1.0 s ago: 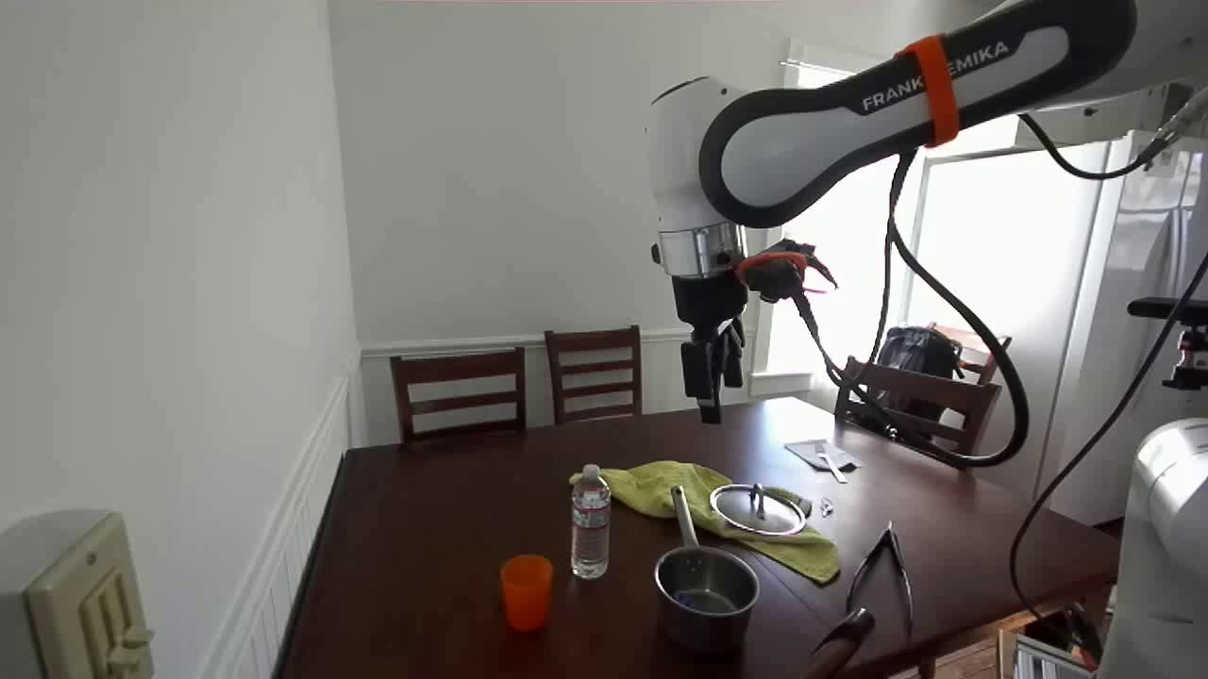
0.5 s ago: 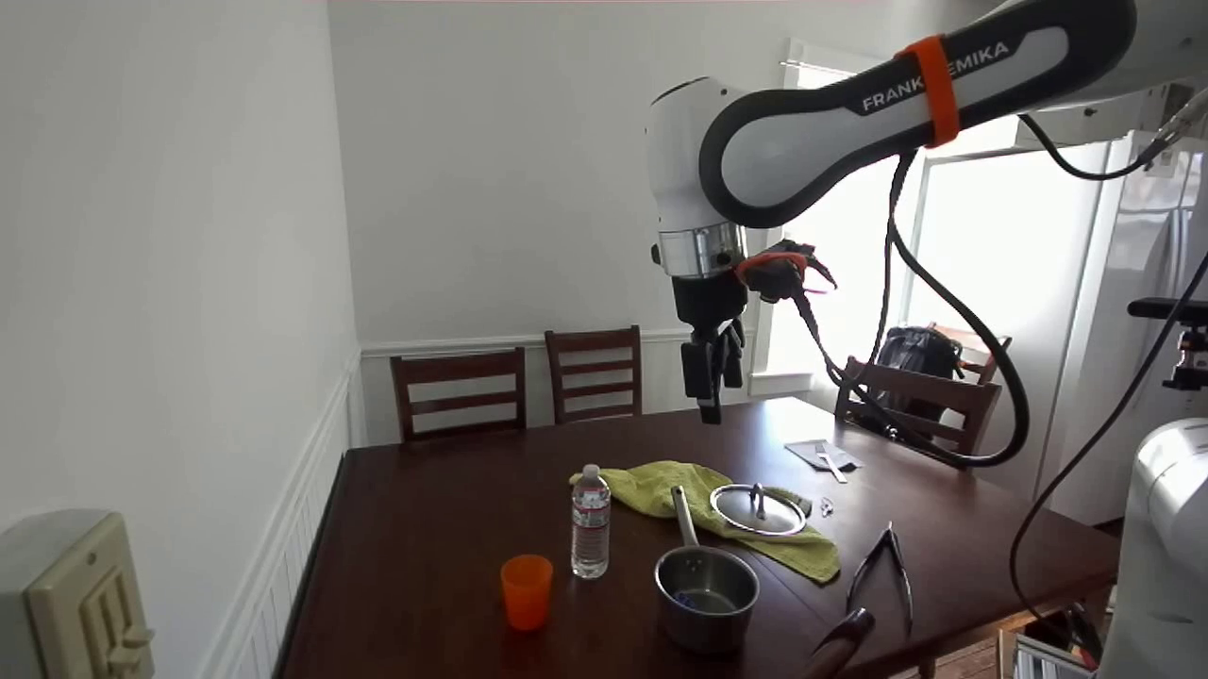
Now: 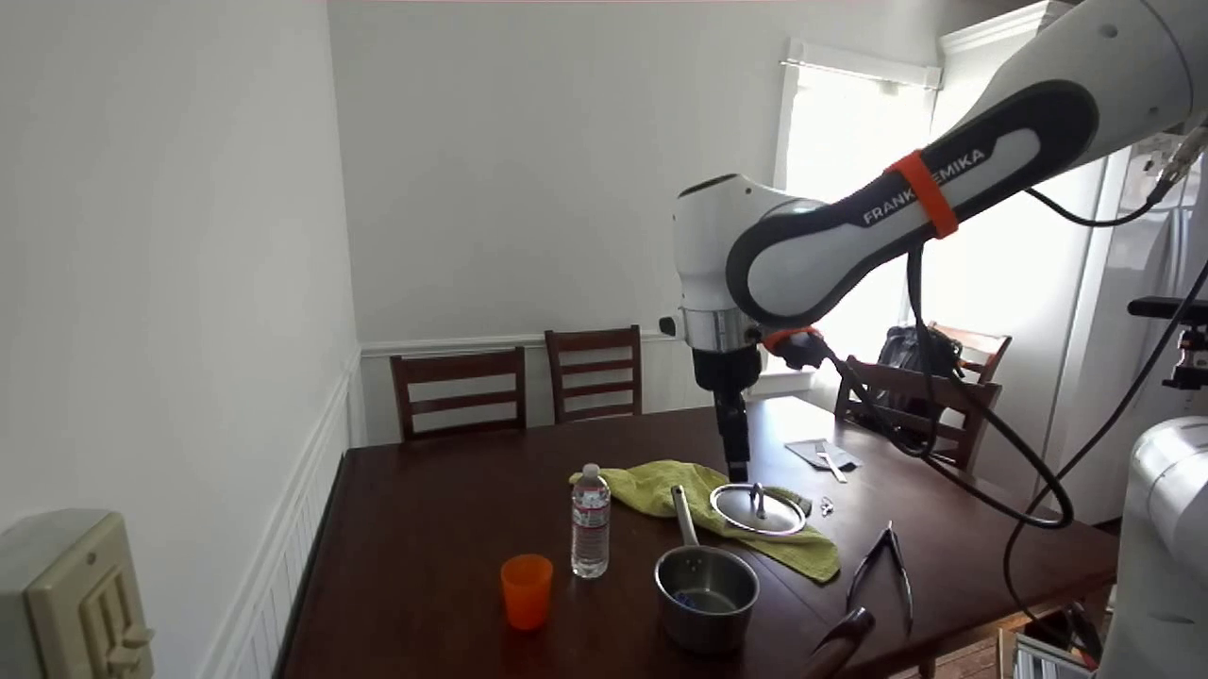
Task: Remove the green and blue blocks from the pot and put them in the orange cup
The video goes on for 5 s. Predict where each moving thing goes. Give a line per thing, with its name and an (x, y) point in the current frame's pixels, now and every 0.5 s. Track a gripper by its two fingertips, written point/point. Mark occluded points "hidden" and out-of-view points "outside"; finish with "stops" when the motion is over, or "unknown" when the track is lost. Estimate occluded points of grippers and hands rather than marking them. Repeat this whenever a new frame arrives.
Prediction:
blue and green block stack: (685, 605) (685, 605) (685, 605) (685, 605) (685, 605) (682, 605) (678, 604) (674, 603) (669, 602) (680, 581) (654, 486)
gripper: (731, 436)/(736, 474) (710, 492)/(730, 527) (704, 500)/(726, 535) (685, 536)/(710, 574) (687, 553)/(712, 591) (695, 557)/(718, 590) (675, 592)/(699, 624) (664, 589)/(684, 623) (659, 602)/(667, 620) (677, 584)/(687, 603) (661, 469)/(665, 486)

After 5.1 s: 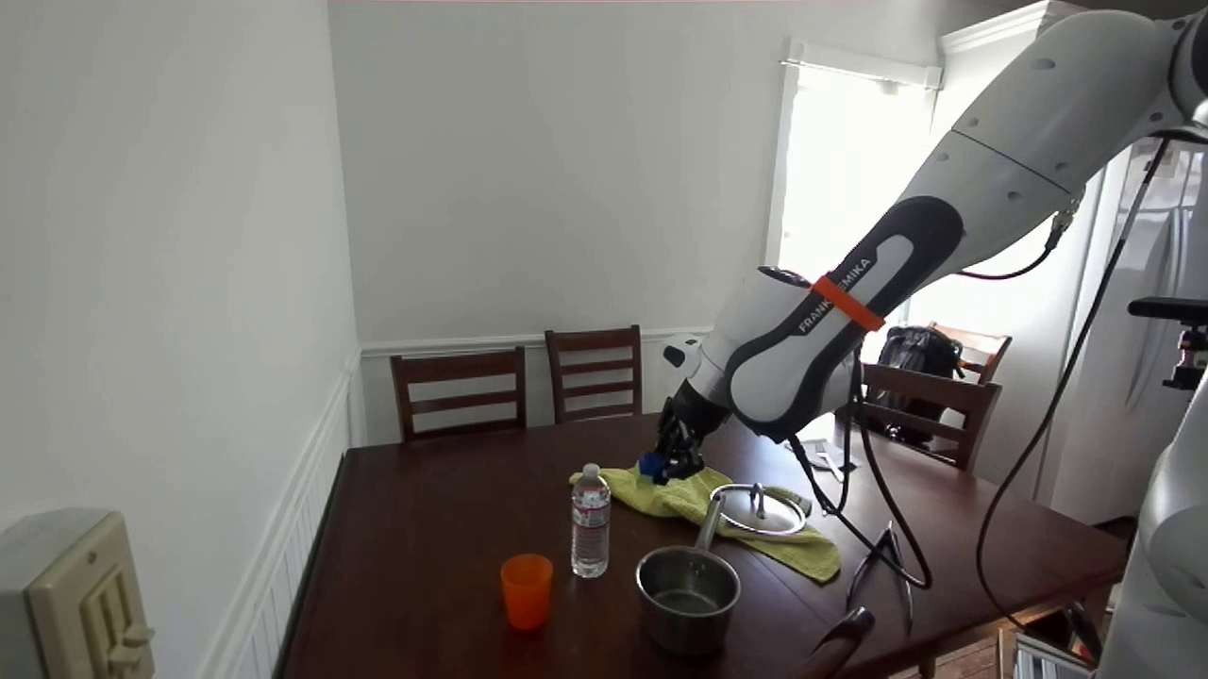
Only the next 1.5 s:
blue and green block stack: (649, 471) (630, 518) (581, 539) (531, 577)
gripper: (653, 464)/(657, 481) (635, 509)/(639, 526) (597, 535)/(593, 548) (531, 536)/(522, 549)

